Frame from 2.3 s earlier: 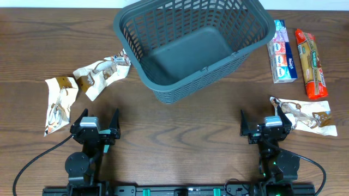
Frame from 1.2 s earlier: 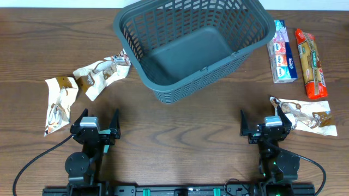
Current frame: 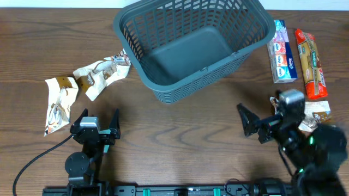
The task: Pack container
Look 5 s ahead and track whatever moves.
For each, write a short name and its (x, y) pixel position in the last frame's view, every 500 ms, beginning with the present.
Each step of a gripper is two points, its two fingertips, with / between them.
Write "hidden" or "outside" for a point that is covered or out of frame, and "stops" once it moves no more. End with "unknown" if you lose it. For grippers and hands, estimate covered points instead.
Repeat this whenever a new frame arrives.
robot's left gripper: (90, 111)/(115, 113) (95, 111)/(120, 114) (97, 111)/(123, 118) (108, 96)/(132, 106) (92, 125)/(120, 133) (98, 113)/(126, 126) (97, 105)/(125, 118) (97, 105)/(125, 116) (97, 105)/(125, 116) (100, 109)/(123, 118) (114, 123)/(115, 123)
robot's right gripper: (240, 105)/(271, 94) (224, 122)/(245, 112) (250, 95)/(283, 86) (256, 84)/(291, 79) (286, 66)/(326, 69) (268, 58)/(301, 55) (278, 42)/(316, 35) (281, 30)/(319, 21) (279, 23)/(316, 15) (298, 7)/(333, 1) outside

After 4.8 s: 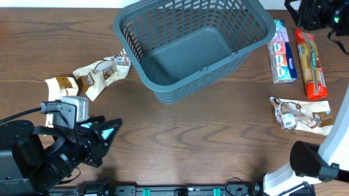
grey plastic basket: (194, 46) (194, 46) (194, 46) (194, 46) (194, 46) (194, 46) (196, 46) (197, 46) (198, 46) (199, 45) (201, 44)
robot's left gripper: (109, 119)/(117, 121) (120, 129)/(120, 129) (134, 125)/(134, 125) (167, 128)/(168, 128) (181, 111)/(182, 111) (178, 106)/(179, 106) (178, 104)/(178, 104) (178, 104)/(178, 104) (171, 99)/(172, 99) (168, 94)/(169, 94) (161, 88)/(161, 88)
robot's right gripper: (289, 1)/outside outside outside (245, 13)/(245, 13) (247, 26)/(247, 26) (247, 30)/(247, 30) (240, 44)/(240, 44) (239, 50)/(239, 50) (239, 50)/(239, 50) (238, 50)/(238, 50) (235, 52)/(235, 52)

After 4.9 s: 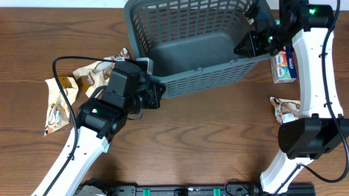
grey plastic basket: (200, 45) (202, 44) (204, 43) (205, 43) stops
robot's left gripper: (163, 89)/(163, 89) (157, 84)/(158, 84) (156, 79)/(156, 79) (147, 75)/(148, 74) (147, 73)/(148, 73) (143, 74)/(152, 74) (135, 77)/(152, 79) (97, 87)/(131, 90) (68, 109)/(106, 108) (56, 121)/(96, 118) (49, 140)/(89, 138)
robot's right gripper: (236, 51)/(236, 51) (234, 54)/(234, 54) (233, 56)/(233, 56) (234, 57)/(234, 57) (234, 58)/(234, 58) (224, 57)/(243, 53) (229, 44)/(251, 36) (266, 27)/(305, 22) (335, 32)/outside (318, 33)/outside (307, 42)/(340, 40)

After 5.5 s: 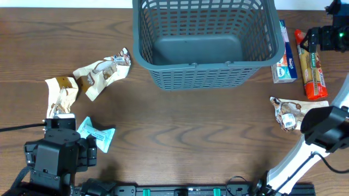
robot's right gripper: (302, 45)/(332, 44) (288, 58)/(312, 57) (282, 68)/(304, 66) (267, 60)/(291, 54) (275, 60)/(300, 57) (271, 64)/(294, 63) (275, 65)/(288, 65) (282, 62)/(284, 62) (327, 15)/(330, 16) outside (237, 4)/(240, 3)

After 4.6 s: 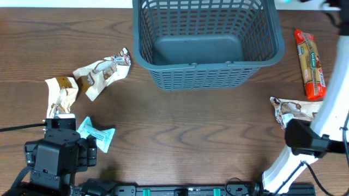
blue multicolour tissue multipack: hidden hidden hidden (208, 36) (195, 52) stops
robot's right gripper: outside (232, 10)/(234, 9) (218, 37)/(220, 36) (211, 39)/(228, 31) (213, 9)/outside outside (331, 27)/outside (325, 54)/outside (314, 69)/(341, 74) (311, 70)/(338, 75) (302, 71)/(328, 74)

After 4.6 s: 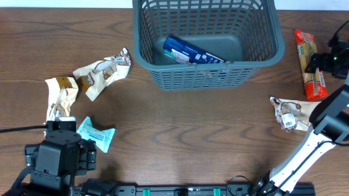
orange spaghetti packet: (311, 64) (311, 64) (310, 64) (314, 57) (320, 45) (326, 33) hidden (256, 1) (239, 3) (222, 13) (210, 30)
robot's right gripper: (308, 72)/(334, 76) (303, 70)/(328, 73) (301, 74)/(326, 76) (298, 77)/(322, 79) (310, 77)/(312, 77) (312, 65)/(314, 66) outside outside outside (217, 35)/(218, 34) (214, 41)/(219, 35)

